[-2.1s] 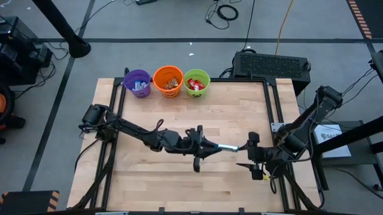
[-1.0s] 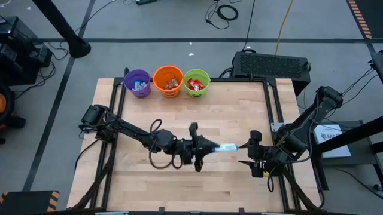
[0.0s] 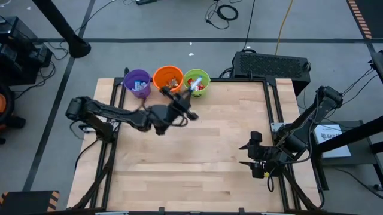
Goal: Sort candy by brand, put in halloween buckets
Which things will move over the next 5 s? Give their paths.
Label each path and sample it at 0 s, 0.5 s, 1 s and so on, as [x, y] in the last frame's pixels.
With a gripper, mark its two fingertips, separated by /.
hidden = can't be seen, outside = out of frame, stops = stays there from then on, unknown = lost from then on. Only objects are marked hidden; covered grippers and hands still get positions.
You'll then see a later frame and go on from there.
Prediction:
blue and white wrapped candy: [196, 83] [155, 75] hidden hidden hidden [142, 85] stops
robot's left gripper: [192, 88]/[194, 89] [154, 77]/[156, 78] [132, 76]/[134, 77] [133, 80]/[138, 83] [156, 82]/[159, 86] [175, 114]/[175, 114] [168, 124]/[168, 124] [166, 128]/[166, 128] [163, 128]/[163, 128] [160, 124]/[160, 125] [159, 122]/[159, 123]
robot's right gripper: [239, 162]/[239, 149] [239, 162]/[239, 149] [239, 162]/[239, 149] [239, 162]/[239, 149] [232, 148]/[234, 135] [219, 136]/[219, 134] [228, 134]/[228, 134] [231, 138]/[231, 138] [232, 139]/[232, 139] [239, 137]/[239, 137] [241, 131]/[241, 131]

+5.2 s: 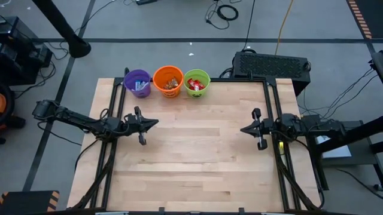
robot's left gripper: [159, 121]/[159, 122] [159, 122]/[159, 123] [159, 122]/[159, 122] [156, 122]/[156, 122] [152, 124]/[152, 124] [151, 124]/[151, 124] [151, 128]/[151, 128] stops

